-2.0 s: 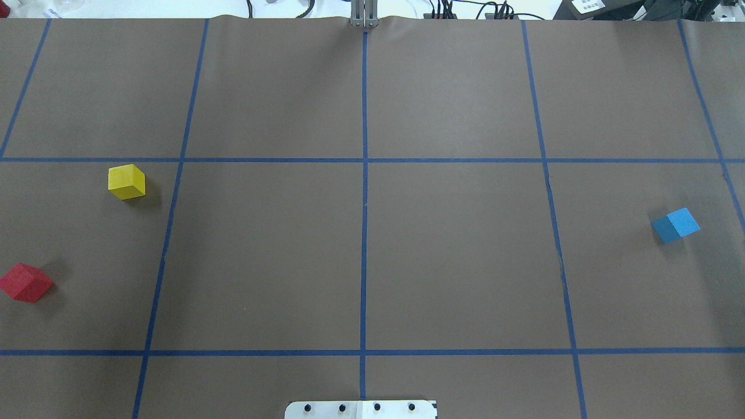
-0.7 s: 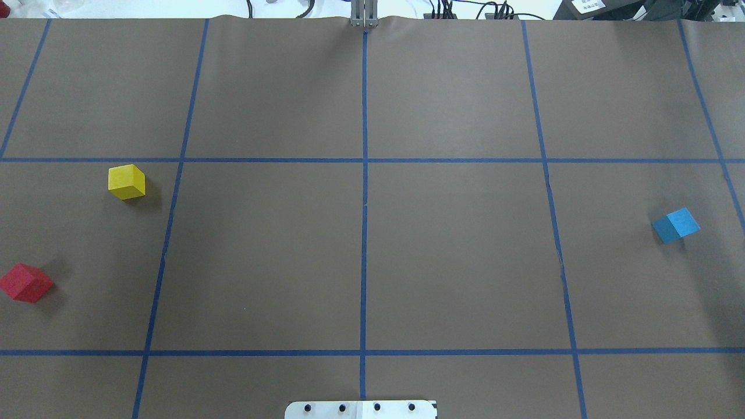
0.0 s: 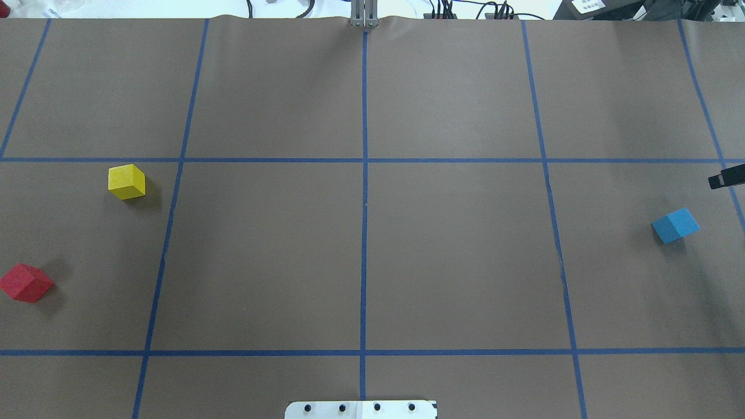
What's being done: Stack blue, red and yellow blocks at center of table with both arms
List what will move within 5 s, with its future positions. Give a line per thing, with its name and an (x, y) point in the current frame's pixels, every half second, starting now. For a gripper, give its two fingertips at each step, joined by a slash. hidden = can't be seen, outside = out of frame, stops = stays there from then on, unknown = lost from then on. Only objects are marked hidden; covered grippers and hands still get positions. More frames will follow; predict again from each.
blue block: (675, 225) (675, 225) (675, 225) (674, 226) (662, 214) (585, 169) (449, 164) (364, 189) (363, 201) stops
robot's right gripper: (711, 184)/outside (673, 210)/(711, 200) (666, 223)/(703, 213) (660, 230)/(691, 220) (650, 220)/(670, 214) (572, 166)/(594, 165) (432, 162)/(456, 164) (349, 188)/(373, 189) (351, 205)/(375, 204) (342, 200)/(378, 199) (376, 120)/(422, 125)

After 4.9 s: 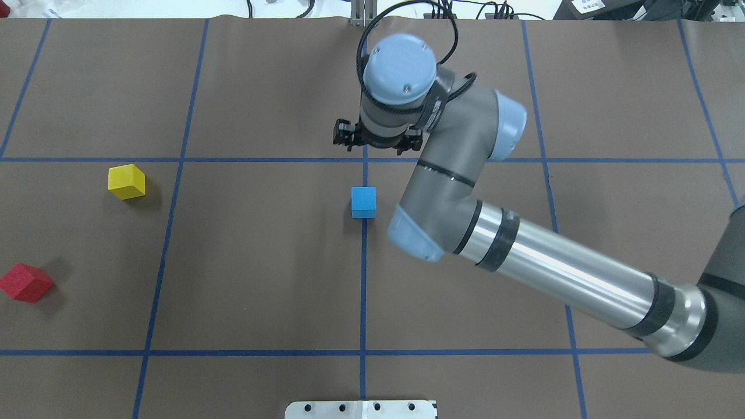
red block: (26, 283) (26, 283) (26, 283) (26, 283) (26, 283) (26, 283) (27, 283) (30, 284) (37, 282) (86, 234) (193, 183)
robot's left gripper: outside outside (10, 146)/(47, 154) (9, 208)/(40, 232) (19, 251)/(50, 275) (3, 267)/(34, 291) (13, 270)/(43, 294) (32, 274)/(57, 295) (45, 280)/(60, 294) (84, 231)/(103, 243) (192, 168)/(217, 175)
robot's right gripper: (352, 148)/(397, 151) (506, 64)/(554, 66) (654, 68)/(698, 59) (716, 88)/outside (719, 89)/outside (719, 89)/outside (720, 90)/outside (720, 90)/outside (720, 90)/outside (735, 102)/outside outside

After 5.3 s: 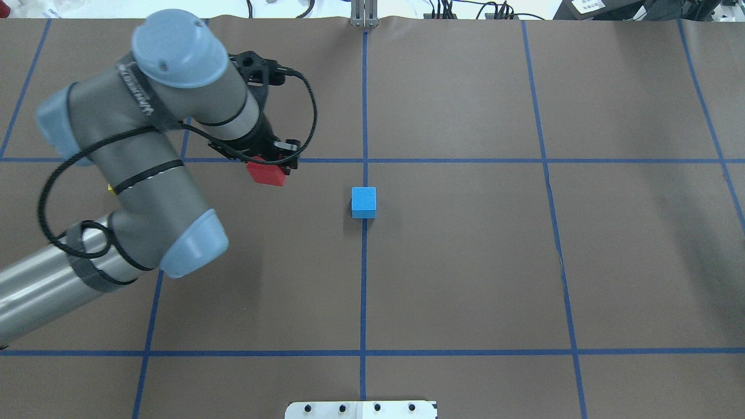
red block: (268, 169) (345, 172) (356, 176) (358, 183) (360, 189) stops
robot's left gripper: (263, 166)/(290, 171) (339, 171)/(367, 173) (350, 178)/(376, 180) (354, 187)/(379, 190) (352, 189)/(377, 192) (353, 192)/(378, 196) (354, 192)/(379, 196) (353, 193)/(379, 196) (346, 184)/(390, 191) (254, 149)/(296, 165) (134, 150)/(169, 171)

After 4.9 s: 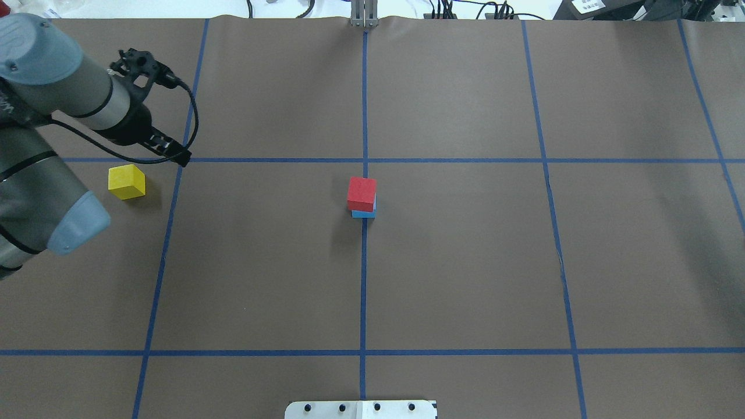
yellow block: (127, 182) (127, 182) (127, 182) (127, 182) (127, 182) (128, 178) (158, 163) (259, 167) (348, 172) (365, 176) (363, 180)
robot's left gripper: (155, 144)/(191, 164) (94, 173)/(132, 188) (92, 165)/(135, 167) (113, 172)/(155, 173) (115, 178)/(154, 180) (122, 182)/(146, 184) (152, 165)/(177, 167) (251, 157)/(278, 159) (343, 173)/(371, 174) (355, 176)/(383, 179) (353, 179)/(380, 182)

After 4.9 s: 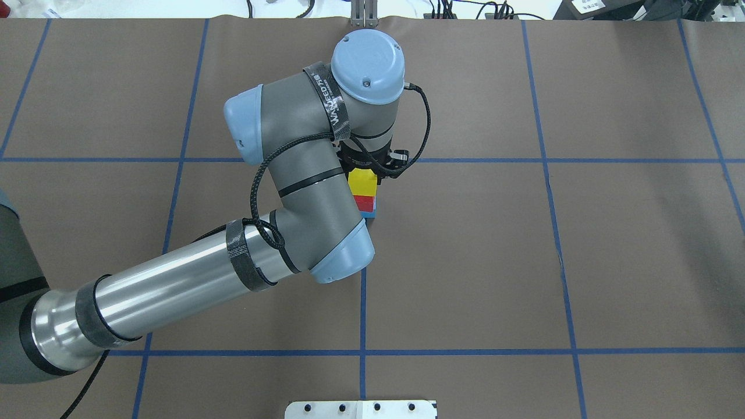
robot's left gripper: (353, 178)/(380, 181) (353, 182)/(380, 185) (353, 184)/(380, 187) (353, 183)/(383, 186) (315, 151)/(364, 159) (112, 79)/(162, 99) outside outside outside outside outside

